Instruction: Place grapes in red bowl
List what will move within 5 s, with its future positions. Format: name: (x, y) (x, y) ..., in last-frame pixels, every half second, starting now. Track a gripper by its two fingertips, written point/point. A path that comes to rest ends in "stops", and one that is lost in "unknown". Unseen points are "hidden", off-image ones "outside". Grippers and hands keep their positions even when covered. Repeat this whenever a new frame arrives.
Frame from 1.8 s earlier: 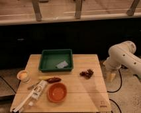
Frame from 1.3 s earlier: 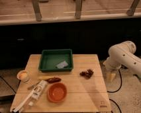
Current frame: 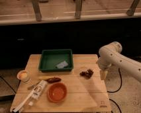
bunch of dark red grapes: (87, 74) (87, 74) (87, 74) (87, 74) (87, 74) (87, 74) (87, 74) (88, 73) (89, 73) stops
robot's right gripper: (102, 79)/(97, 65) (99, 78)/(94, 64) (97, 78)/(92, 65) (95, 79)/(90, 67) (94, 79)/(89, 68) (93, 79)/(88, 70) (91, 78)/(88, 72) (91, 77)/(89, 73) (92, 74)/(91, 72) (91, 73)/(90, 72) (89, 74)/(89, 72)

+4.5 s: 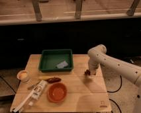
bunch of dark red grapes: (90, 72) (90, 73) (87, 73) (82, 74) (76, 75) (70, 77) (66, 79) (63, 80) (61, 84) (60, 86) (59, 89)
robot's right gripper: (91, 73)/(90, 72) (89, 74)/(89, 72) (87, 74)/(86, 73) (82, 75)/(81, 73) (77, 76)/(76, 75) (70, 78)/(69, 77) (66, 80)/(64, 80) (63, 83)/(61, 82) (61, 85)/(59, 85) (60, 88)/(58, 87) (59, 90)/(57, 89)

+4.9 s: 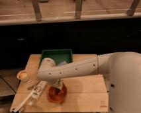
bunch of dark red grapes: (59, 89) (59, 89) (59, 91) (59, 93) stops
robot's right gripper: (59, 89)/(57, 88) (61, 91)/(55, 89) (62, 92)/(53, 89) (62, 92)/(53, 89) (61, 91)/(54, 89) (59, 90)/(55, 89) stops

